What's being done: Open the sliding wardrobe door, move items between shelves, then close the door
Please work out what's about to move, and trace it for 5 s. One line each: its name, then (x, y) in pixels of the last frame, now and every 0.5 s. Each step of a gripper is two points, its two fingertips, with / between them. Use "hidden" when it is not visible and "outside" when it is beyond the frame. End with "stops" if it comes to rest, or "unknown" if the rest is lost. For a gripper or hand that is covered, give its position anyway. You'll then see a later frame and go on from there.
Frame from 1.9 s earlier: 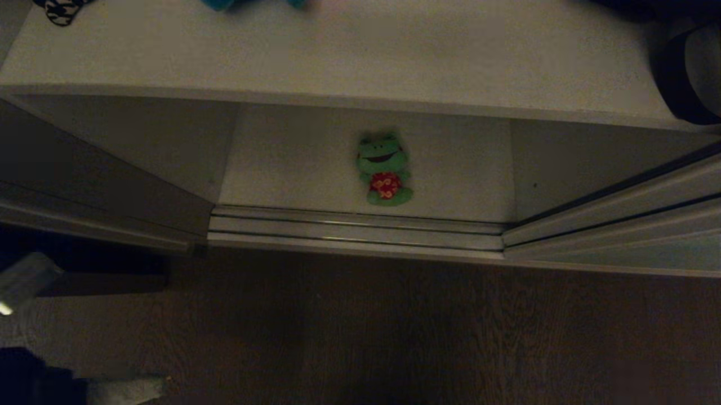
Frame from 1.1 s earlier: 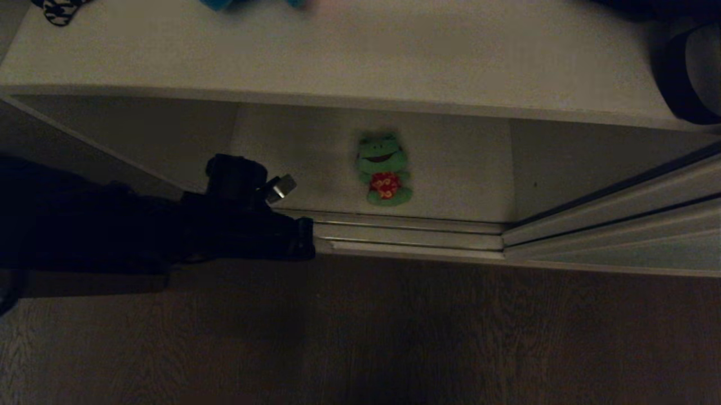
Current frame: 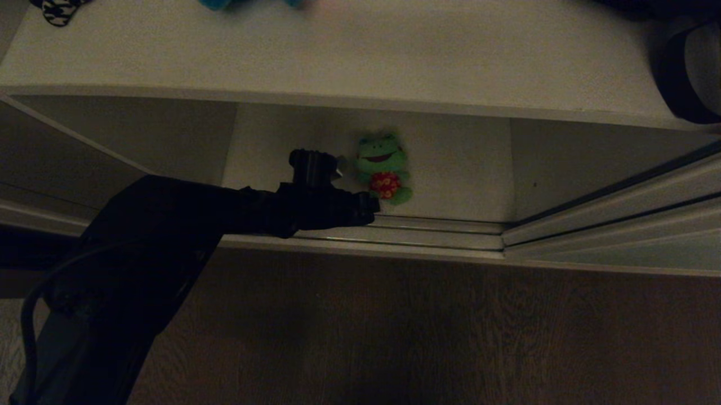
green frog plush toy: (384, 170) (384, 170) (384, 170) (384, 170) (384, 170) (384, 170) (385, 170) (385, 169) (382, 168) (370, 186) (337, 223)
robot's left gripper: (356, 209)/(385, 203) (361, 196)/(393, 194) (359, 182)/(393, 187) (360, 192)/(393, 198) (359, 182)/(393, 189) (359, 180)/(393, 188) (358, 187)/(389, 193) (369, 188)/(375, 189) (370, 183)/(372, 183) (358, 197)/(360, 197) (314, 243)/(316, 243)

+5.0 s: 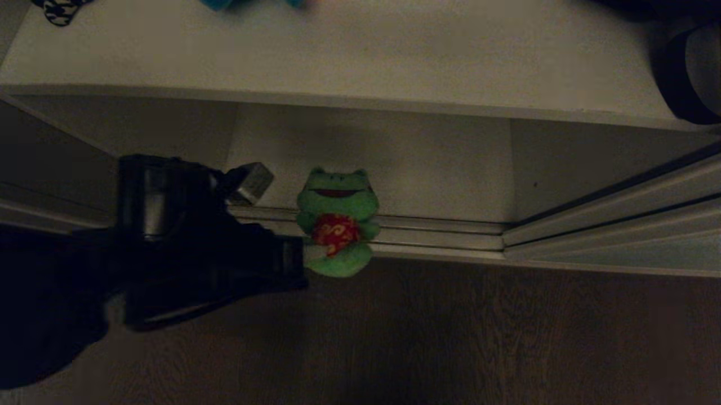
green frog plush toy: (337, 223) (222, 328) (117, 369) (124, 233) (261, 95) (384, 33) (405, 19) (403, 14) (401, 9) stops
robot's left gripper: (314, 243)/(316, 243) (162, 380)/(163, 383) outside outside (195, 56)/(196, 56) outside outside outside outside outside outside

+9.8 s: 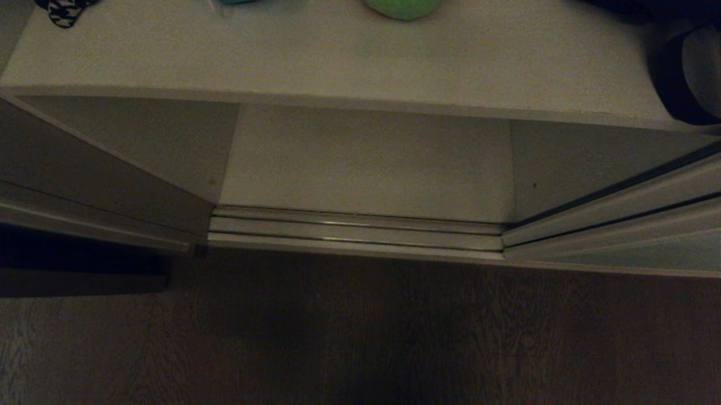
frosted glass sliding door: (644, 241) (644, 241) (644, 240) (644, 238) (645, 213) (646, 189) stops

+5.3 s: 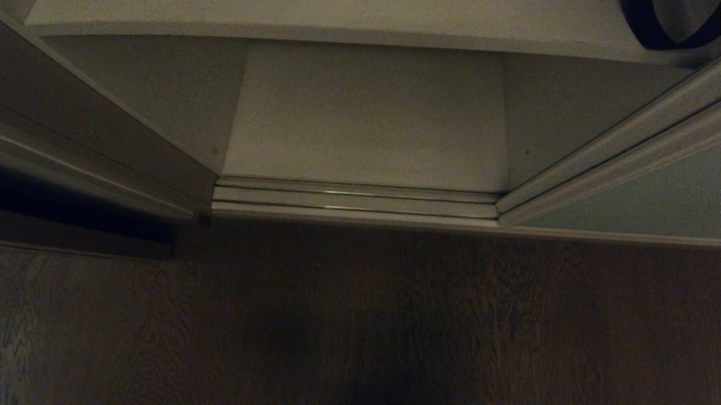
frosted glass sliding door: (644, 186) (644, 183) (641, 176) (634, 159) (628, 144) (623, 137) stops

